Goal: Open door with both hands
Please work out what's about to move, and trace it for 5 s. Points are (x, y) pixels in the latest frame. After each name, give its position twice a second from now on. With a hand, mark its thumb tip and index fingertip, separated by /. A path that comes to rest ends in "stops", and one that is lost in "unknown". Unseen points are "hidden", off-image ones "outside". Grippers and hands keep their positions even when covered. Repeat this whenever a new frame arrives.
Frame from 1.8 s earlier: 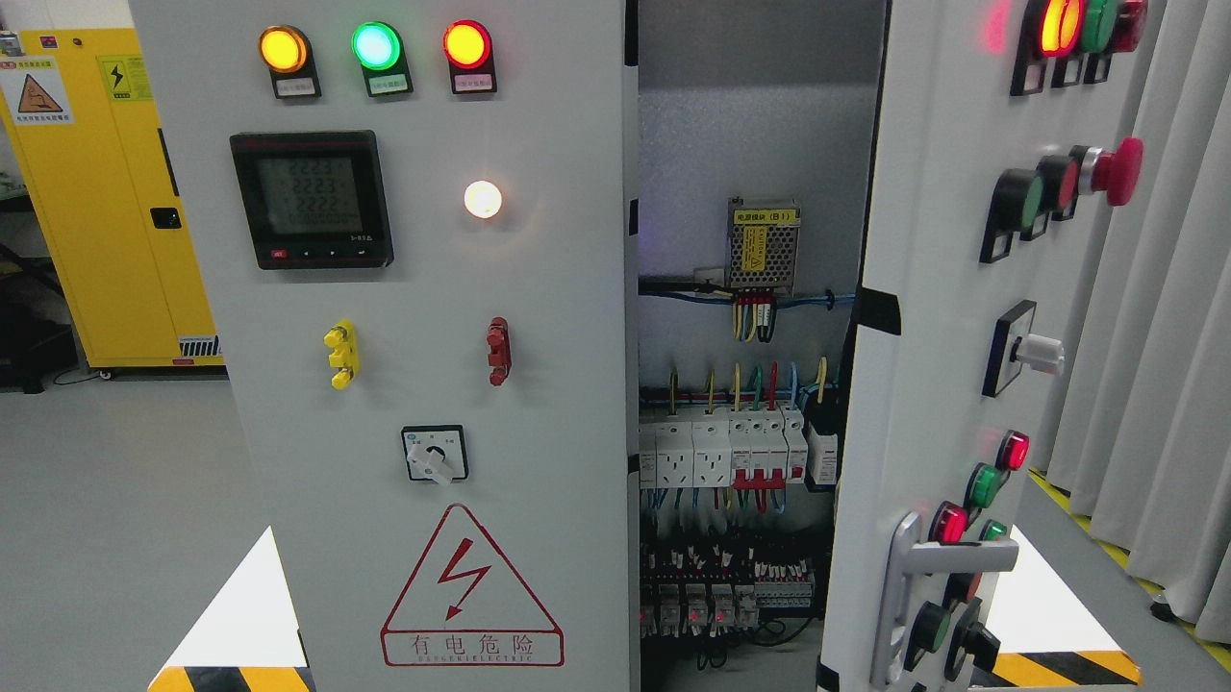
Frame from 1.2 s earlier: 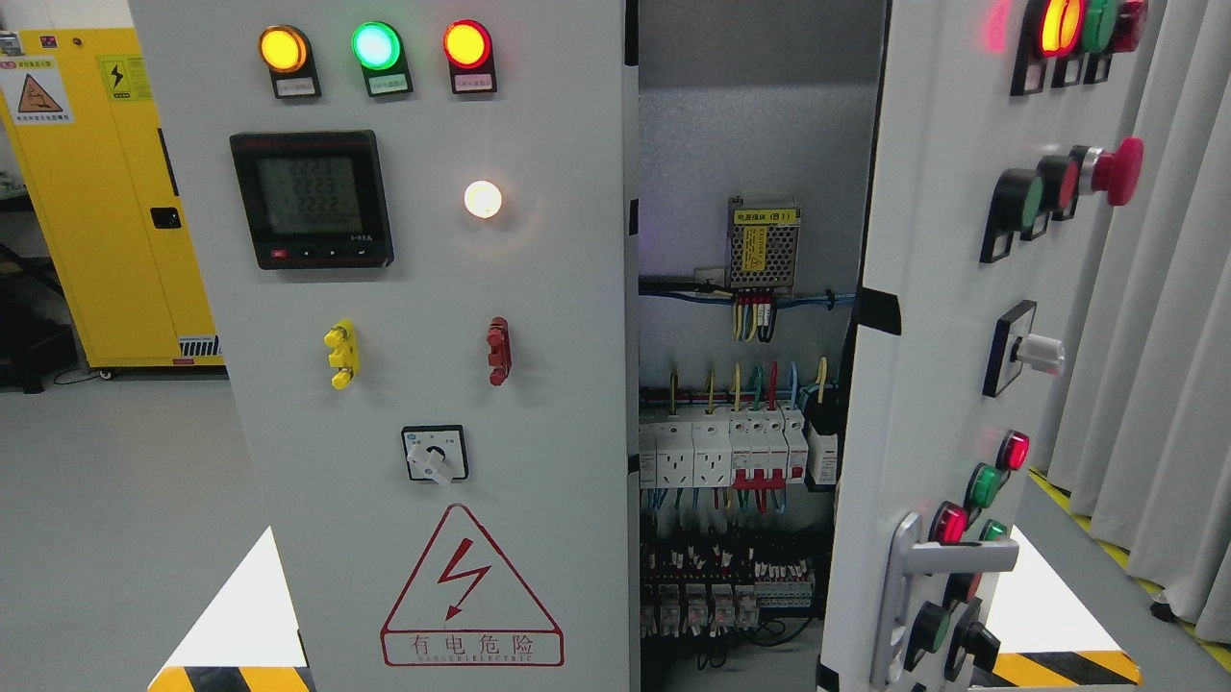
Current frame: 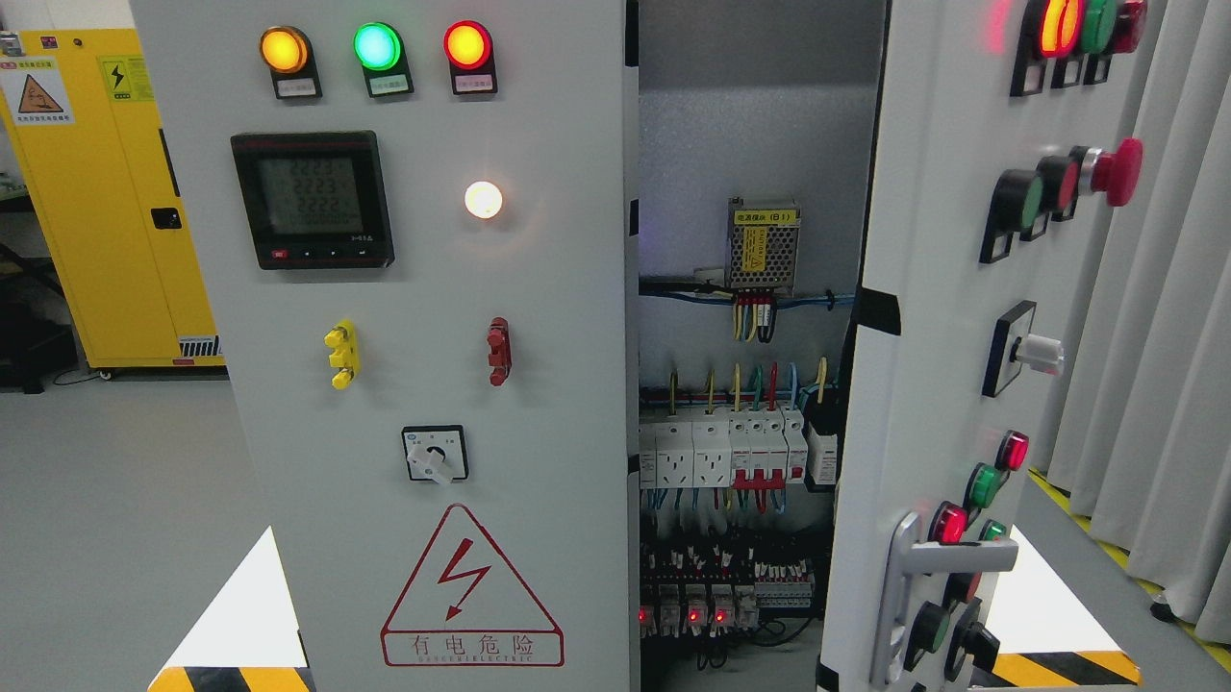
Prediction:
left robot hand: outside outside outside (275, 646)/(300, 684) (307, 562)/(377, 590) (348, 457)/(474, 472) (388, 352)/(571, 354) (520, 274)/(703, 306) (630, 233)/(807, 294) (698, 234)/(855, 304) (748, 240)/(890, 314)

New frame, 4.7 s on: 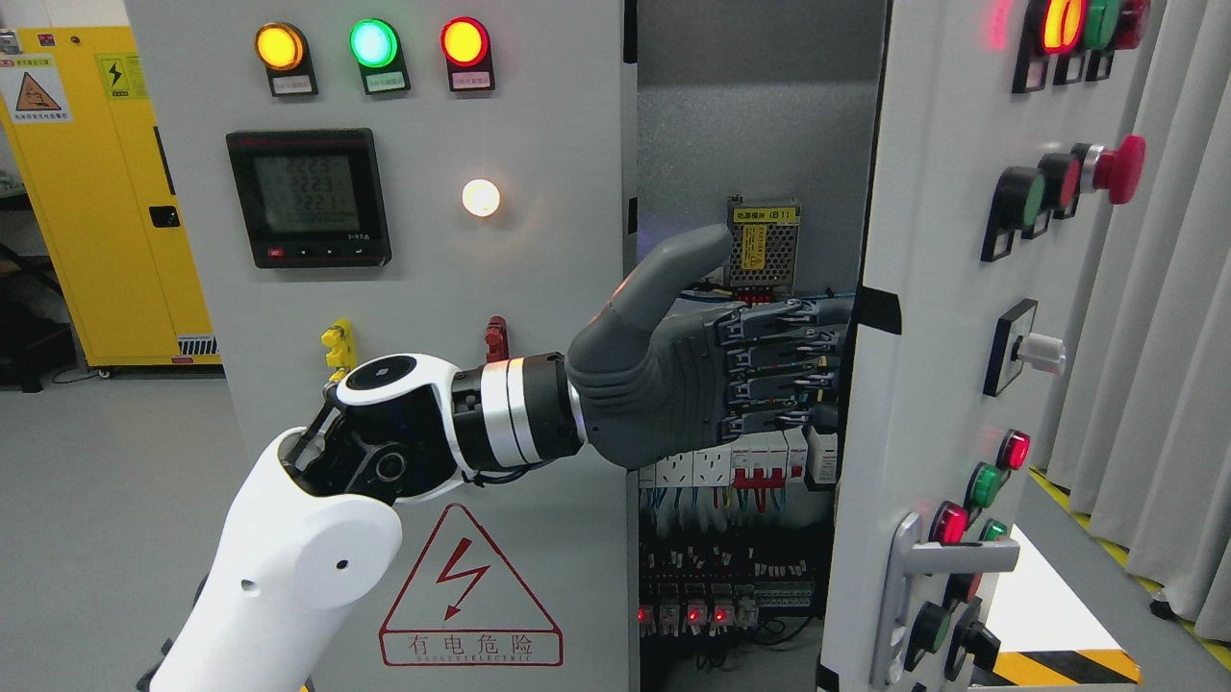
grey cabinet door with push buttons and handle: (967, 336) (967, 336) (992, 340) (1042, 345) (1099, 356) (1130, 367) (1138, 374) stops
left robot hand: (725, 235)/(875, 308) (764, 244)/(900, 319) (804, 248)/(942, 333) (874, 259)/(1006, 348) (963, 274)/(1106, 367) (1059, 285)/(1190, 381) (1144, 287)/(1229, 385) (1206, 278)/(1229, 382) (1229, 286)/(1229, 389) (1229, 279)/(1229, 383) (1039, 296)/(1180, 394)

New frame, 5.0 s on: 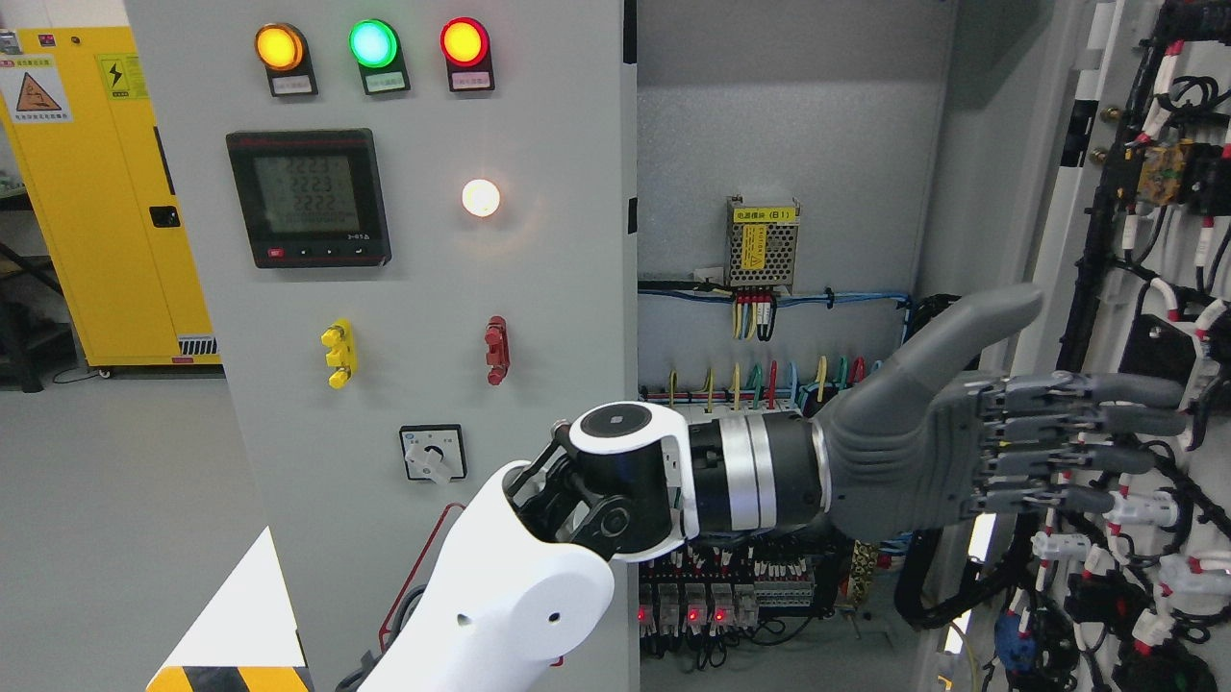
left robot hand: (1037, 296)/(1179, 394) (797, 467)/(920, 526) outside outside outside outside outside outside outside outside outside

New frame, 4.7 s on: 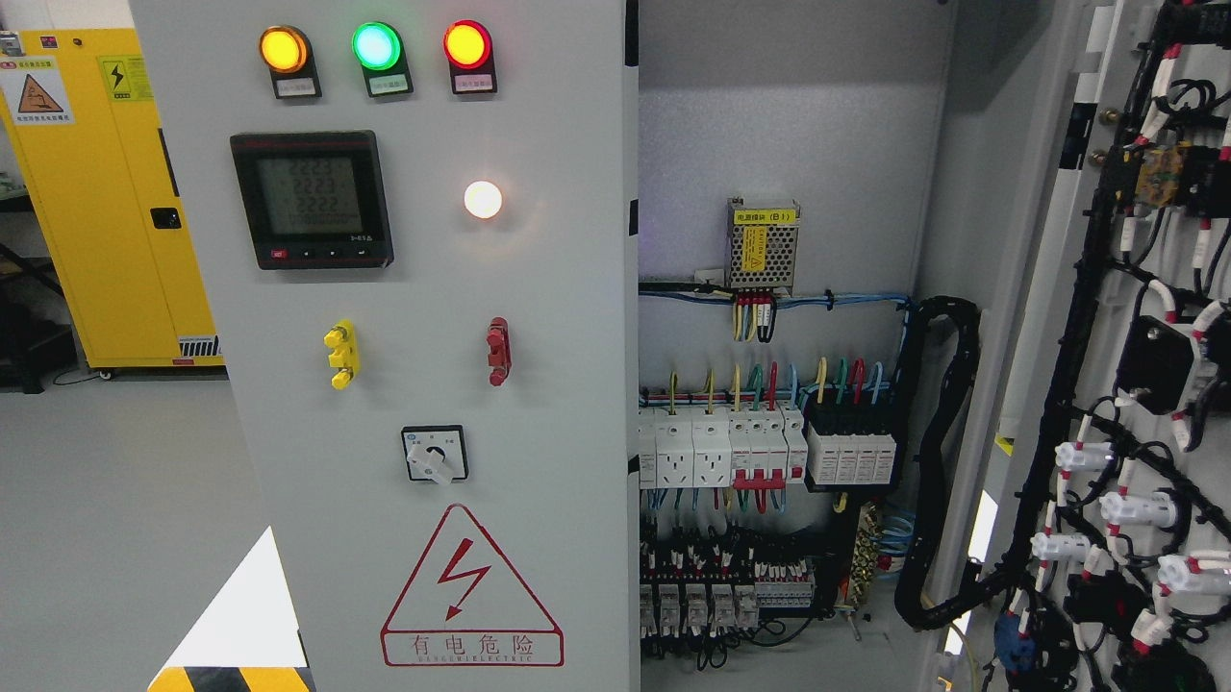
right robot hand: outside outside outside (790, 595)/(742, 518) (779, 499)/(740, 440) (773, 430)/(736, 388) (766, 400)/(727, 368) (753, 379)/(710, 352) (741, 367)/(693, 344) (727, 363)/(675, 342) (710, 363)/(656, 344)

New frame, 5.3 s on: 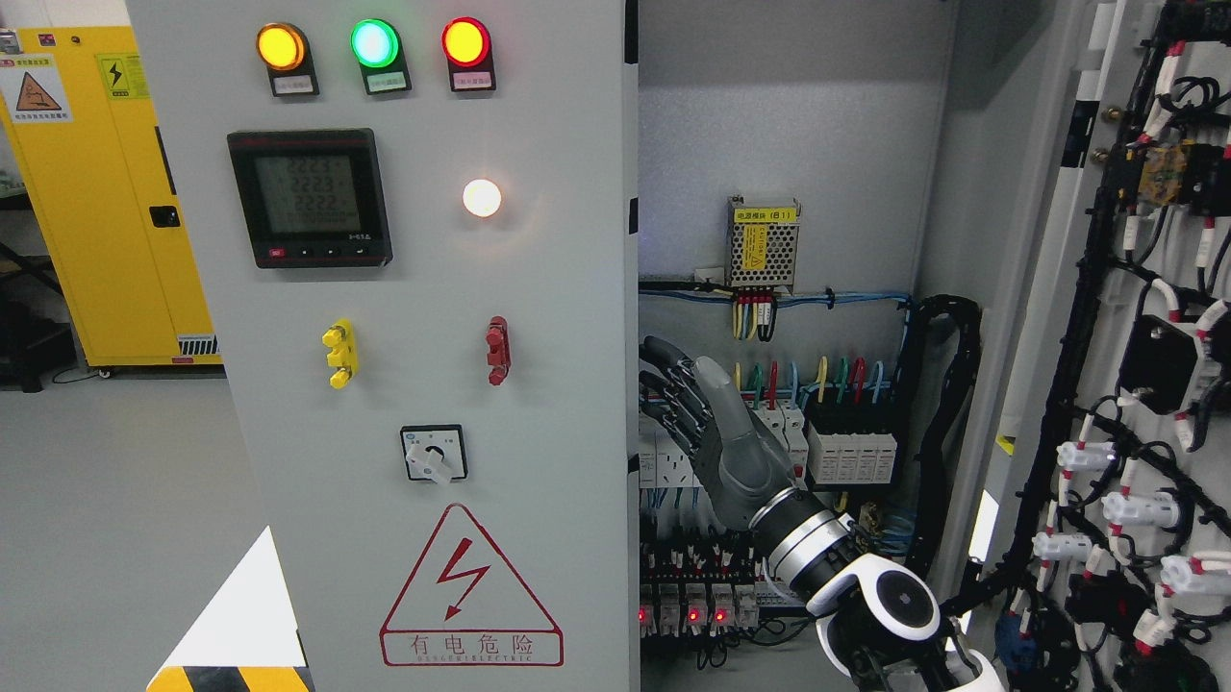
grey cabinet door with meter and warning sign: (423, 331) (423, 331) (423, 331) (423, 331) (423, 331) (423, 331) (423, 331) (411, 332) (380, 336) (349, 340) (279, 353)
right robot hand: (702, 359)/(646, 342) (699, 357)/(638, 342) (696, 354)/(629, 342) (695, 352)/(625, 342) (694, 350)/(621, 342) (692, 348)/(617, 342) (688, 348)/(613, 344) (683, 351)/(607, 347) (680, 354)/(599, 349) (677, 356)/(592, 351) (651, 398)/(561, 389)

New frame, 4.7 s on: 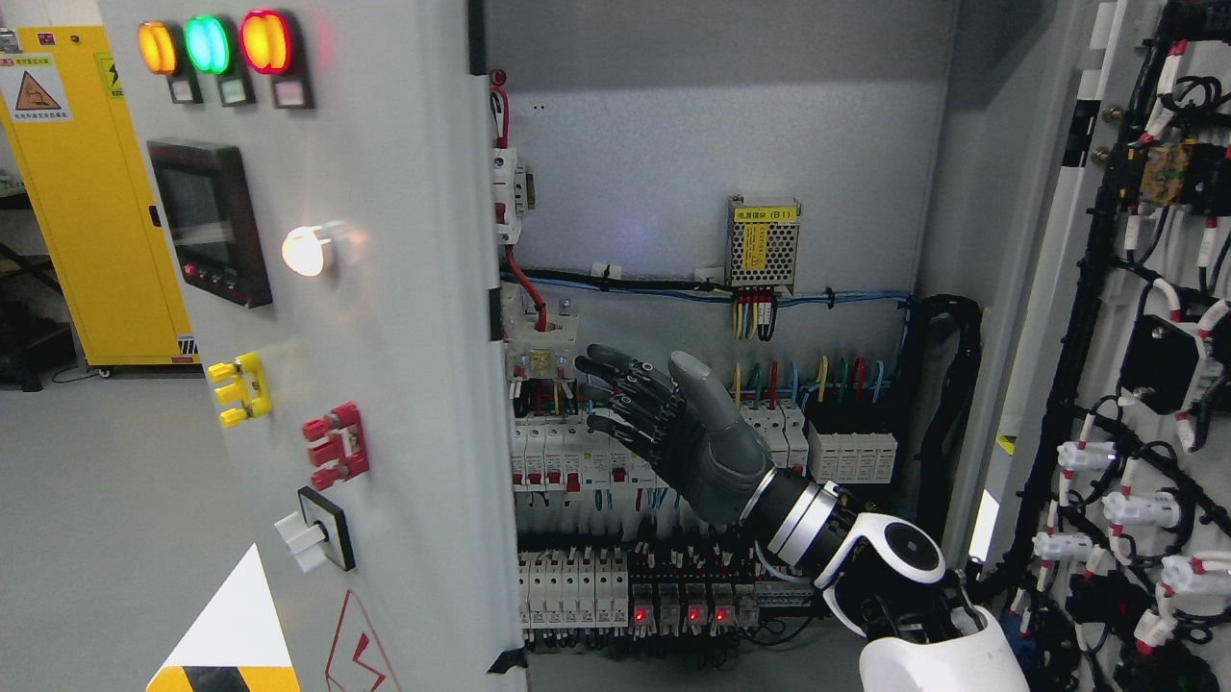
grey cabinet door with meter and warning sign: (337, 342) (238, 361) (140, 381) (103, 388) (105, 388) (106, 388) (104, 388) (96, 388) (89, 389) stops
right robot hand: (675, 358)/(589, 352) (633, 426)/(541, 416) (592, 494)/(494, 480) (522, 576)/(422, 561) outside outside outside outside outside outside outside

